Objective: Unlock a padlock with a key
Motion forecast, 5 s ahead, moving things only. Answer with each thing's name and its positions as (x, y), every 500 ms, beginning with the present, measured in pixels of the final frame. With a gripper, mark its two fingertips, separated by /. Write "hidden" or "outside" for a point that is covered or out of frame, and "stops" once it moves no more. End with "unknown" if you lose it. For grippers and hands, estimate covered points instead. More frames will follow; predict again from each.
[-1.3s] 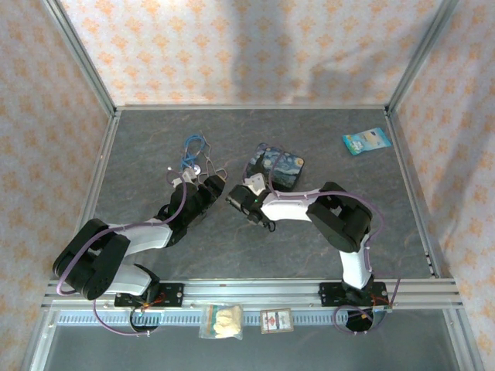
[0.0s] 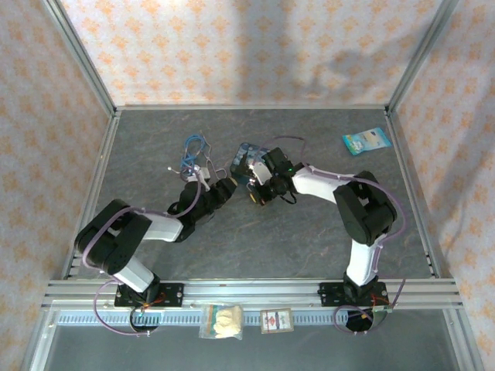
blue Starry Night tin box: (257, 168) (255, 168) (254, 169) (252, 169) (251, 169) (251, 170) (257, 172) (272, 176) (284, 170) stops
small black padlock: (251, 189) (250, 189) (249, 190) (248, 190) (248, 190) (248, 190) (248, 190) (252, 188) (251, 184) (246, 192) (242, 199)
small keys on a ring: (257, 200) (256, 201) (255, 201) (255, 202) (254, 202) (254, 202) (254, 202) (258, 197) (258, 193) (251, 200) (245, 207)
robot's left gripper: (236, 187)/(241, 182) (250, 185)/(253, 182) (251, 188)/(253, 185) (253, 185)/(253, 185) (255, 186)/(255, 186) (255, 188)/(255, 188) (255, 187)/(255, 187) (256, 183)/(256, 183) (254, 178)/(254, 178) (246, 182)/(246, 182) (248, 190)/(248, 190)
robot's right gripper: (251, 198)/(252, 198) (250, 200)/(250, 199) (249, 200)/(249, 199) (249, 199)/(249, 198) (253, 185)/(268, 177) (257, 170)/(277, 167) (265, 172)/(284, 173) (281, 180)/(299, 185) (293, 172)/(311, 178) (294, 150)/(321, 153) (305, 154)/(333, 158)

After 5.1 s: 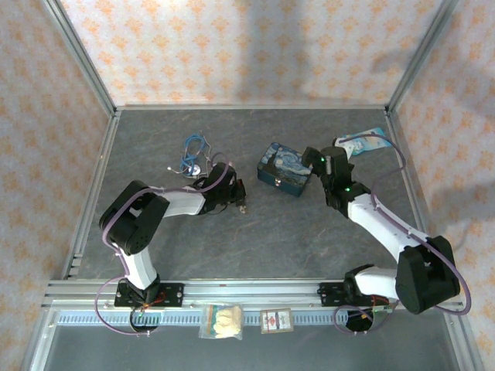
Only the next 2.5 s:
robot's left gripper: (249, 190)/(249, 190) (239, 181)/(249, 179) (163, 154)/(190, 145) (128, 178)/(155, 164) (127, 182)/(155, 171) (137, 171)/(164, 165)
robot's right gripper: (307, 155)/(334, 159) (319, 170)/(347, 172) (325, 174)/(354, 174) (334, 173)/(362, 175) stops

